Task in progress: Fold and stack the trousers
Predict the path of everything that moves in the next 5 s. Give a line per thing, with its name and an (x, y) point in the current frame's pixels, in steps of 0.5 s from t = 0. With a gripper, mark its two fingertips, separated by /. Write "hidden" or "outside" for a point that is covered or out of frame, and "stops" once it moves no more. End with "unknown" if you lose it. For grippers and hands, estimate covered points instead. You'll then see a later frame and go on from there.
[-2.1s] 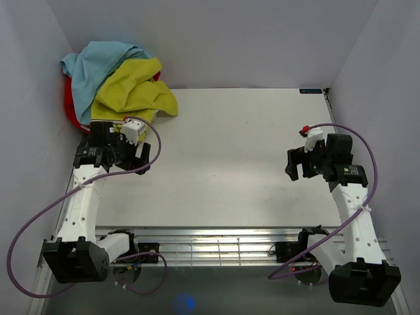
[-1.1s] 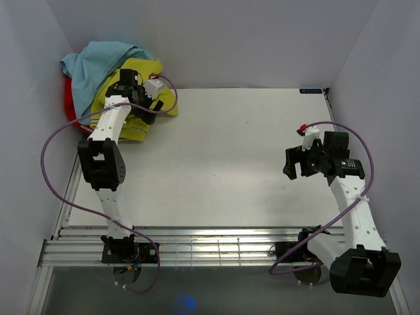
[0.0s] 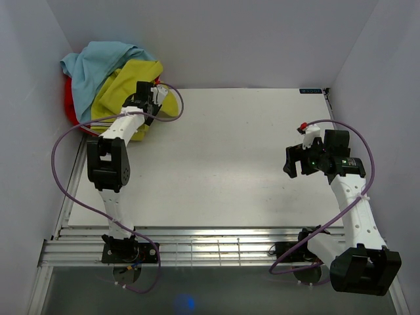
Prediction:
yellow-green trousers: (131, 96) (131, 96) (133, 101) (132, 100) (131, 98) (130, 97) (128, 92) (128, 79) (154, 68) (195, 101) (205, 161)
robot's left gripper: (138, 116)/(145, 120) (138, 111)/(142, 113) (130, 71)/(132, 72) (143, 87)/(159, 101) (138, 113)/(153, 126) (137, 113)/(143, 118) (136, 106)/(138, 108) (128, 62)/(132, 64) (144, 48)/(148, 50) (180, 80)/(183, 82) (182, 155)/(189, 166)
robot's right gripper: (284, 168)/(303, 162) (285, 167)/(304, 161) (286, 166)/(304, 160) (286, 164)/(305, 158) (286, 164)/(304, 158) (286, 164)/(305, 158) (286, 164)/(305, 158) (286, 164)/(305, 158) (286, 163)/(305, 157) (286, 161)/(305, 155) (277, 167)/(292, 158)

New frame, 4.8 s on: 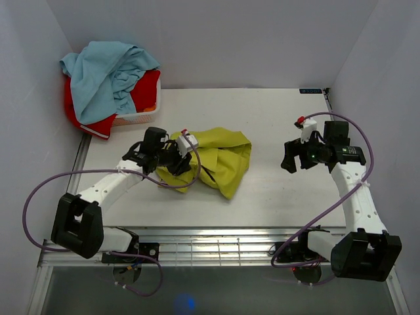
yellow-green trousers: (209, 159) (199, 164) (197, 165) (196, 166) (196, 166) (209, 156) (200, 164) (200, 165) (201, 165) (201, 165) (206, 159)
robot's left gripper: (186, 159)/(190, 167) (153, 136)/(167, 148) (137, 161)/(153, 163) (139, 164)/(153, 161) (147, 156)/(150, 155) (140, 148)/(140, 148) (126, 147)/(126, 147) (127, 149)/(127, 149) stops
robot's right gripper: (281, 165)/(298, 158) (258, 163)/(271, 152) (221, 155)/(230, 139) (190, 160)/(194, 141) (197, 137)/(198, 135) (273, 110)/(273, 110) (293, 166)/(301, 163) (248, 158)/(258, 152) (217, 175)/(226, 172) (214, 169)/(219, 169) (239, 136)/(239, 136)

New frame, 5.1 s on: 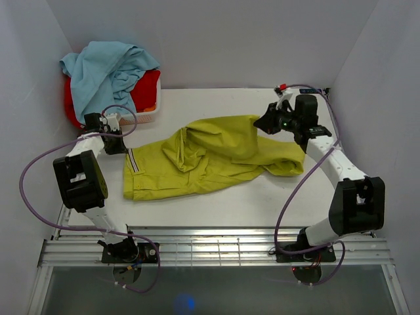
robot's left gripper: (127, 151)/(127, 151) (124, 147)/(124, 147) (112, 143)/(112, 143) (107, 145)/(107, 145) (107, 143)/(117, 143) (102, 150)/(118, 150) (107, 167)/(121, 171) (114, 171)/(123, 173) (118, 167)/(119, 168) (108, 161)/(118, 174) (116, 177)/(120, 189)
robot's right gripper: (254, 124)/(254, 124) (302, 111)/(302, 111) (323, 95)/(323, 95) (342, 89)/(342, 89) (337, 108)/(337, 108) (325, 126)/(339, 120) (264, 160)/(270, 149) (271, 159)/(271, 159) (314, 146)/(314, 146) (311, 159)/(311, 159) (312, 159)/(312, 159)

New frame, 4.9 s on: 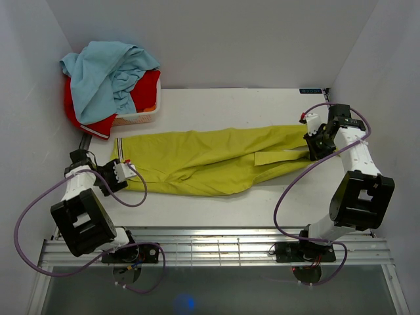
yellow-green trousers: (206, 159) (209, 161) (235, 138) (234, 138) (234, 138) (234, 138) (234, 138) (238, 135) (241, 133) (215, 154) (215, 159)
robot's left gripper: (116, 174)/(120, 188) (117, 181)/(117, 181) (118, 129)/(118, 129) (130, 122)/(134, 123) (95, 130)/(103, 128) (119, 139)/(124, 137) (119, 138)/(125, 137) (125, 141)/(125, 140) (112, 121)/(112, 121) (112, 164)/(112, 164) (106, 162)/(112, 158)
robot's right gripper: (312, 159)/(312, 159) (315, 160)/(315, 160) (318, 128)/(318, 128) (316, 137)/(316, 137) (319, 133)/(319, 133) (319, 132)/(319, 132) (319, 132)/(319, 132) (320, 131)/(320, 131) (331, 118)/(331, 118) (329, 164)/(329, 164) (327, 176)/(330, 175)

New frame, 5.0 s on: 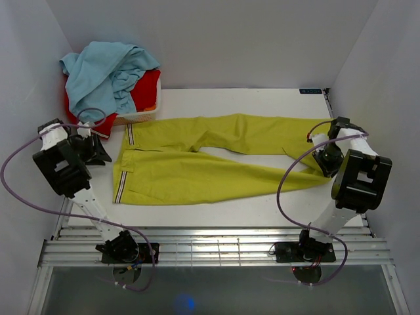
yellow-green trousers: (215, 159) (214, 162) (211, 165) (207, 167) (207, 167) (207, 168) (207, 168) (207, 168) (211, 165) stops
robot's left gripper: (106, 163)/(112, 159) (125, 168)/(131, 169) (112, 189)/(118, 188) (103, 186)/(110, 185) (107, 157)/(114, 157) (113, 171)/(119, 170) (113, 171)/(120, 170) (112, 171)/(119, 170) (107, 171)/(113, 169) stops
robot's right gripper: (327, 178)/(330, 176) (329, 183)/(336, 179) (320, 159)/(327, 156) (293, 162)/(301, 157) (292, 168)/(292, 168) (345, 173)/(346, 173) (281, 161)/(294, 150) (283, 165)/(283, 165) (355, 157)/(355, 157) (358, 157)/(360, 157) (343, 158)/(365, 151)

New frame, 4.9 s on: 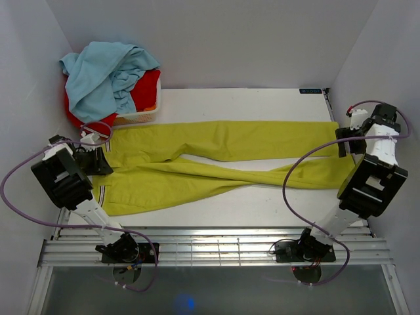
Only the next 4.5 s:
robot's left gripper: (106, 173)/(113, 171) (106, 172)/(112, 171) (107, 172)/(113, 171) (108, 173)/(114, 172) (108, 173)/(114, 172) (103, 164)/(111, 164) (106, 192)/(114, 191) (105, 197)/(113, 195) (89, 206)/(100, 201) (89, 216)/(99, 210)
robot's right gripper: (341, 156)/(362, 153) (338, 193)/(347, 175) (338, 192)/(339, 190) (348, 185)/(348, 185) (349, 175)/(349, 175) (333, 154)/(340, 143) (342, 199)/(350, 190) (340, 195)/(343, 185) (342, 189)/(342, 189) (343, 188)/(343, 188)

